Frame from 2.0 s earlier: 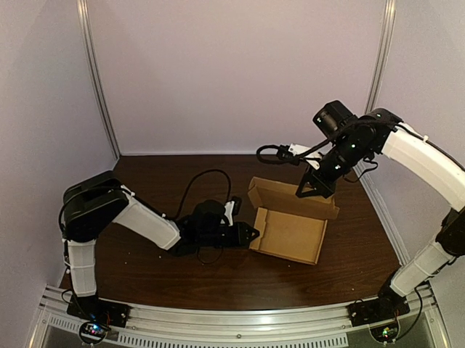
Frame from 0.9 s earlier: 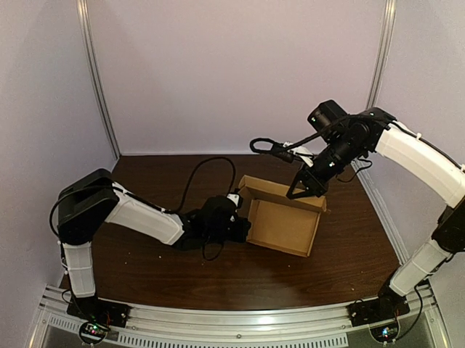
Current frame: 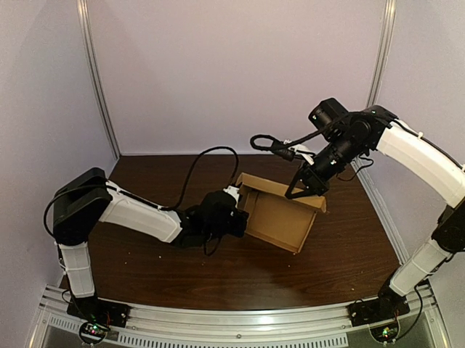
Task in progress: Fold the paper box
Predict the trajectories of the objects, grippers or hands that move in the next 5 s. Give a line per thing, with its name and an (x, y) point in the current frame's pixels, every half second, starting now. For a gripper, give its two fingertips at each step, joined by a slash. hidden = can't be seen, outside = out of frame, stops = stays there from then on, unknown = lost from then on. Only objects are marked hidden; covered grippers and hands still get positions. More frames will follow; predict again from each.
brown cardboard box: (279, 211) (280, 212) (280, 212) (280, 211) (269, 218) (271, 218) (257, 199) (270, 206) (270, 231) stops
left gripper: (249, 213)/(247, 217) (249, 210)/(245, 215) (248, 208)/(244, 214) (247, 207)/(244, 212) (242, 206)/(239, 211) (250, 205)/(247, 210) (253, 192)/(248, 198) (239, 202)/(238, 208) (221, 222)/(225, 229) (224, 218)/(229, 221) (227, 225)/(231, 229)
right gripper: (285, 196)/(288, 199) (288, 194)/(291, 198) (289, 191)/(292, 195) (289, 191)/(292, 194) (322, 150)/(319, 160) (301, 196)/(306, 208) (284, 202)/(291, 214) (296, 190)/(300, 199) (311, 187)/(314, 192) (332, 193)/(332, 202) (320, 230)/(322, 249)

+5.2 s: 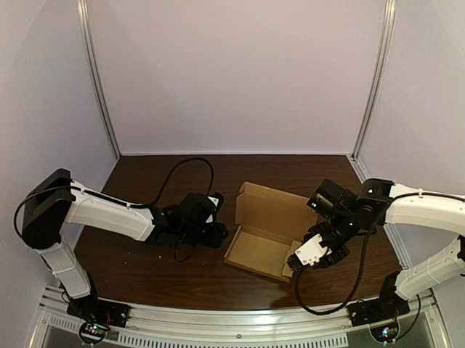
brown cardboard box: (270, 231) (270, 231) (280, 228) (286, 231) (289, 235) (290, 235) (290, 235) (290, 235) (282, 233) (265, 230) (267, 228)
left gripper: (226, 230)/(228, 233) (226, 231)/(228, 235) (225, 233)/(227, 236) (225, 235)/(226, 238) (224, 234)/(225, 237) (226, 232)/(227, 235) (234, 225)/(236, 228) (241, 221)/(242, 223) (228, 221)/(230, 224) (208, 220)/(210, 223) (214, 214)/(216, 217)
right gripper: (304, 246)/(309, 266) (291, 250)/(296, 266) (296, 256)/(301, 269) (300, 265)/(305, 272) (300, 267)/(305, 274) (303, 253)/(307, 264) (309, 228)/(311, 237) (310, 208)/(311, 211) (292, 198)/(294, 201) (274, 198)/(277, 201) (315, 182)/(317, 186)

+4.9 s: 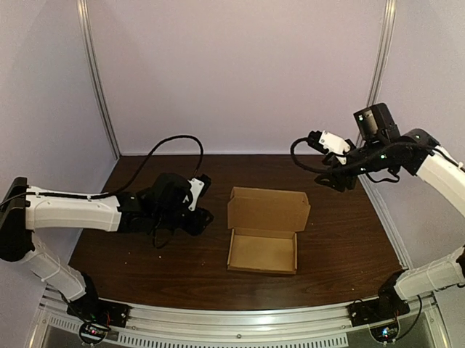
brown cardboard box: (267, 228) (267, 228) (266, 228) (265, 227) (265, 220) (268, 213) (269, 219) (273, 224) (279, 226) (284, 228) (284, 228)
left gripper: (211, 215)/(214, 217) (234, 208)/(236, 211) (234, 204)/(237, 207) (234, 200)/(238, 204) (234, 197)/(239, 201) (238, 187)/(242, 190) (244, 186)/(248, 189) (249, 188)/(253, 191) (253, 192)/(257, 196) (257, 196)/(260, 199) (257, 196)/(260, 199)
right gripper: (315, 179)/(317, 183) (315, 208)/(317, 211) (305, 208)/(307, 212) (298, 209)/(300, 212) (305, 206)/(306, 210) (326, 195)/(324, 208) (317, 208)/(315, 221) (320, 213)/(319, 227) (333, 212)/(334, 226) (344, 210)/(346, 225) (336, 210)/(337, 223)

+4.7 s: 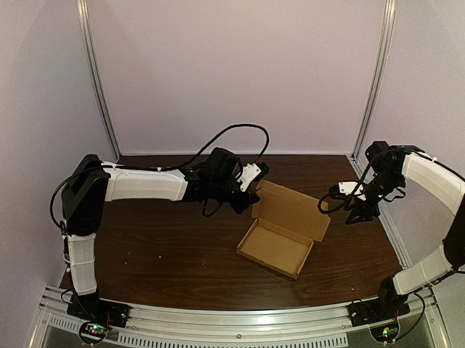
brown cardboard box: (284, 228) (284, 228) (281, 230) (279, 238) (282, 239) (285, 237) (285, 237) (279, 240) (270, 245) (268, 247) (264, 250)
left gripper: (257, 196)/(260, 199) (257, 196)/(260, 199) (258, 195)/(261, 199) (259, 202)/(262, 206) (259, 204)/(263, 208) (259, 204)/(263, 208) (260, 204)/(264, 208) (261, 205)/(264, 209) (258, 207)/(262, 211) (255, 209)/(260, 213) (242, 214)/(250, 219)
right gripper: (344, 208)/(346, 223) (328, 212)/(329, 223) (324, 229)/(323, 243) (326, 237)/(325, 255) (328, 237)/(330, 253) (328, 230)/(331, 238) (328, 229)/(331, 236) (321, 241)/(322, 250) (307, 244)/(306, 255) (307, 244)/(305, 259) (300, 234)/(303, 255)

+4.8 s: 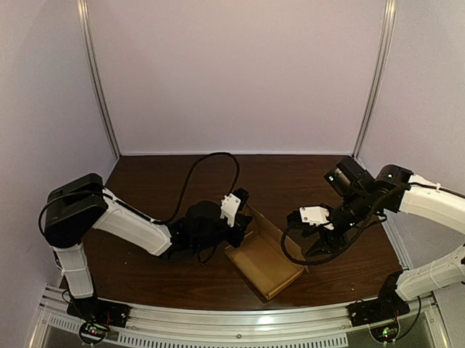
left gripper: (245, 212)/(253, 217) (237, 219)/(244, 224) (230, 230)/(236, 236) (223, 245)/(228, 253) (219, 260)/(224, 268) (241, 268)/(246, 274) (268, 278)/(272, 281) (280, 280)/(285, 284) (284, 276)/(289, 278) (287, 275)/(292, 278) (291, 272)/(297, 276)
right gripper: (302, 235)/(304, 255) (297, 232)/(301, 253) (296, 235)/(300, 256) (297, 241)/(300, 261) (298, 246)/(301, 265) (304, 236)/(308, 257) (307, 224)/(312, 246) (306, 220)/(311, 241) (306, 218)/(311, 239) (308, 218)/(313, 238) (311, 214)/(315, 235)

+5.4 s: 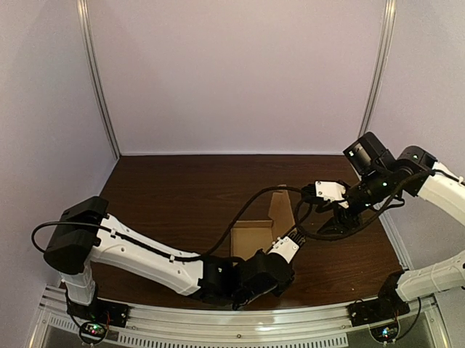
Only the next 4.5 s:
brown cardboard box: (267, 239) (275, 243) (281, 245) (284, 245) (278, 244) (272, 242) (271, 232) (270, 221) (270, 214) (275, 216)
left gripper: (288, 267)/(294, 272) (284, 265)/(290, 270) (285, 263)/(291, 268) (290, 263)/(295, 267) (286, 266)/(292, 269) (283, 268)/(288, 272) (285, 259)/(289, 262) (286, 249)/(291, 253) (288, 241)/(291, 246) (289, 228)/(294, 231)
right gripper: (315, 211)/(318, 232) (317, 209)/(318, 231) (318, 212)/(318, 228) (317, 216)/(317, 224) (307, 210)/(308, 219) (297, 204)/(299, 215) (296, 198)/(299, 206) (295, 191)/(298, 197) (294, 186)/(296, 191) (291, 191)/(293, 196)

